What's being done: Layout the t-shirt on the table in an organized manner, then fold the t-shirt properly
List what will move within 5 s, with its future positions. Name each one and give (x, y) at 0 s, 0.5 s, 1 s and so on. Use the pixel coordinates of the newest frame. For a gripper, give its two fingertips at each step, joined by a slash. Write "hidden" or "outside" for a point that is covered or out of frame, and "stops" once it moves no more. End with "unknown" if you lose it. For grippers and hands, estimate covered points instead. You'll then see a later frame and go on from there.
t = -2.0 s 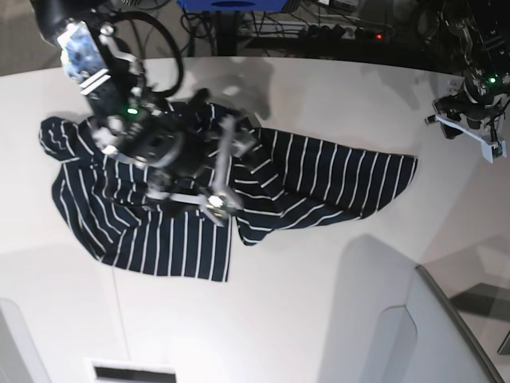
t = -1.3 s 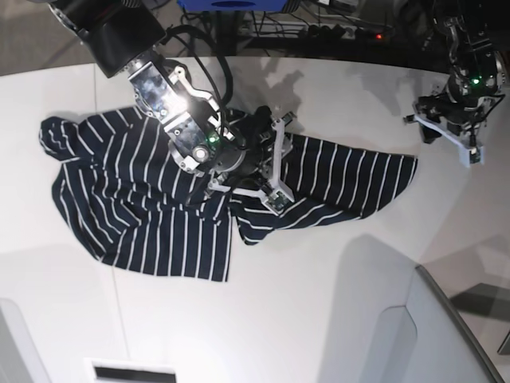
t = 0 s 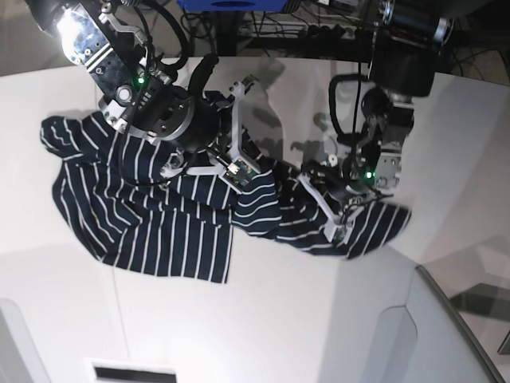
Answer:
navy white-striped t-shirt: (199, 194) (198, 188) (199, 183) (199, 183) (199, 183) (200, 183) (201, 182) (221, 173) (246, 160) (254, 151) (231, 154)
robot's left gripper: (326, 192)/(303, 188) (323, 219)/(300, 217) (353, 251)/(326, 251) (296, 224)/(270, 224) (273, 239)/(247, 236) (287, 229)/(262, 227) (279, 226)/(278, 226) (375, 226)/(374, 226) (438, 127)/(437, 127) (472, 102)/(471, 103) (468, 101)/(467, 101)
robot's right gripper: (257, 152)/(256, 154) (257, 101)/(256, 103) (263, 82)/(240, 113) (189, 158)/(152, 182) (190, 157)/(153, 180) (189, 153)/(153, 176) (189, 153)/(153, 176) (188, 156)/(152, 178) (179, 207)/(145, 225) (142, 219)/(141, 220) (76, 232)/(75, 232)

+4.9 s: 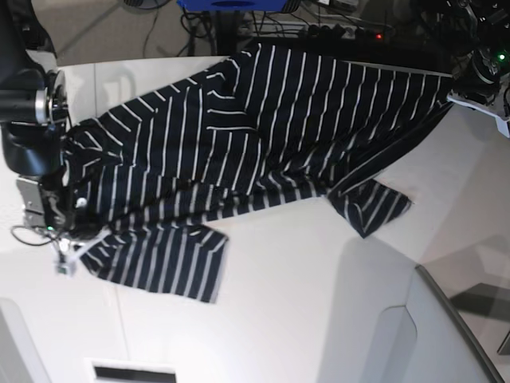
navy white-striped t-shirt: (238, 152) (202, 163) (202, 163) (202, 163) (207, 168) (213, 174) (220, 180) (221, 180) (222, 186) (222, 197) (222, 201)
robot's left gripper: (468, 100)/(468, 101) (473, 93)/(473, 93) (434, 135)/(430, 136) (305, 197)/(279, 190) (332, 201)/(309, 195) (352, 236)/(330, 231) (397, 279)/(371, 277) (349, 197)/(323, 192) (360, 168)/(336, 161) (358, 177)/(334, 173) (376, 206)/(350, 202)
robot's right gripper: (94, 236)/(93, 236) (70, 230)/(69, 230) (75, 232)/(74, 232) (92, 206)/(91, 206) (95, 157)/(94, 157) (96, 170)/(95, 170) (98, 190)/(97, 190) (106, 213)/(105, 213) (90, 155)/(89, 155) (85, 198)/(84, 199) (155, 200)/(128, 216)

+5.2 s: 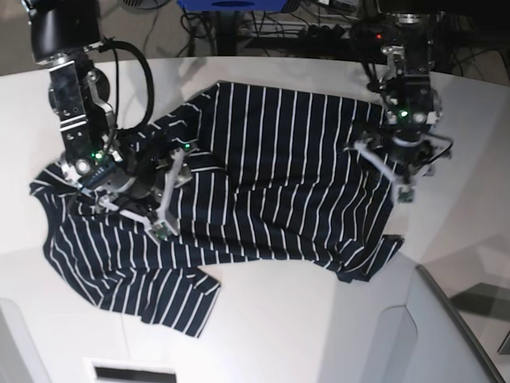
navy white-striped t-shirt: (222, 201) (222, 201) (222, 201) (212, 203) (201, 205) (200, 202) (204, 198) (206, 195) (205, 194) (201, 191) (198, 187)
robot's left gripper: (402, 178)/(376, 176) (445, 142)/(421, 142) (444, 143)/(420, 143) (408, 154)/(383, 152) (344, 210)/(320, 206) (375, 203)/(351, 198) (379, 217)/(354, 212) (415, 175)/(392, 175) (413, 170)/(389, 170) (368, 185)/(343, 180) (363, 182)/(339, 176)
robot's right gripper: (196, 185)/(169, 201) (207, 159)/(181, 173) (195, 161)/(192, 162) (133, 162)/(132, 162) (129, 122)/(128, 123) (155, 82)/(138, 83) (160, 178)/(135, 183) (160, 176)/(137, 181) (120, 164)/(119, 164) (84, 109)/(83, 108) (65, 78)/(64, 77)

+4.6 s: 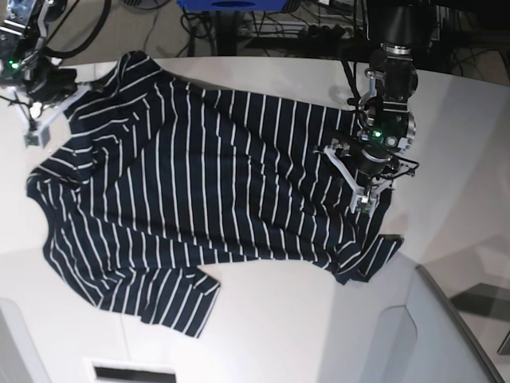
navy white-striped t-shirt: (200, 191) (198, 186) (196, 181) (201, 179) (204, 178) (206, 176) (210, 172) stops
robot's left gripper: (362, 185)/(338, 180) (363, 182)/(339, 176) (367, 179)/(343, 173) (392, 155)/(391, 155) (406, 178)/(405, 178) (377, 196)/(377, 196) (402, 150)/(401, 150) (415, 171)/(415, 171) (449, 158)/(448, 158) (458, 127)/(439, 130) (461, 102)/(443, 104)
robot's right gripper: (73, 108)/(72, 108) (62, 72)/(60, 71) (54, 150)/(34, 143) (61, 158)/(61, 158) (48, 165)/(48, 165) (69, 236)/(68, 236) (89, 228)/(89, 228) (78, 252)/(77, 252) (64, 172)/(26, 163) (63, 146)/(36, 127) (83, 137)/(59, 120)

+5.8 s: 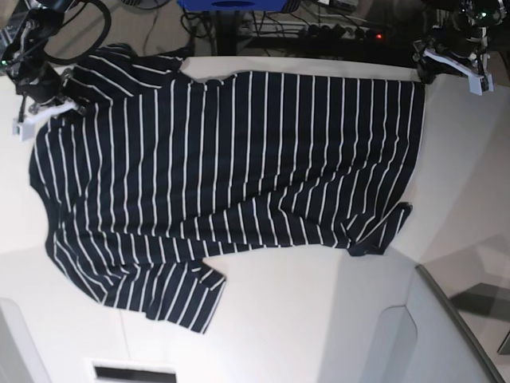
navy white-striped t-shirt: (210, 171) (210, 171) (209, 171) (212, 171) (220, 172) (218, 171) (205, 229) (225, 274) (227, 308) (222, 344) (204, 357)
robot's left gripper: (451, 73)/(423, 80) (430, 82)/(404, 90) (388, 101)/(387, 101) (405, 120)/(404, 120) (427, 108)/(426, 108) (423, 105)/(422, 105) (419, 222)/(418, 221) (438, 332)/(436, 331) outside outside outside
robot's right gripper: (80, 123)/(79, 123) (77, 123)/(76, 122) (77, 123)/(76, 122) (81, 130)/(80, 130) (78, 130)/(77, 130) (74, 132)/(73, 132) (39, 241)/(38, 241) (43, 326)/(41, 326) outside outside outside

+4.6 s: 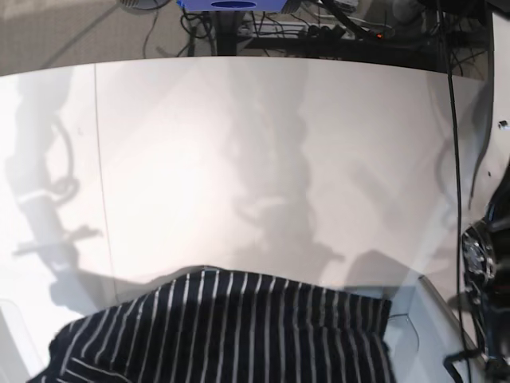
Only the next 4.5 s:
navy white-striped t-shirt: (221, 351) (199, 359) (196, 366) (193, 364) (189, 357) (198, 321) (216, 252) (215, 228) (209, 244) (211, 262)
robot's left gripper: outside outside outside outside outside (437, 355)/(436, 354) (442, 191)/(440, 190) (428, 145)/(427, 144) (426, 206)/(424, 206) (409, 240)/(408, 239)
robot's right gripper: outside outside outside outside outside (2, 354)/(1, 354) (36, 213)/(35, 213) (47, 164)/(46, 164) (44, 212)/(43, 213) (59, 245)/(58, 245)

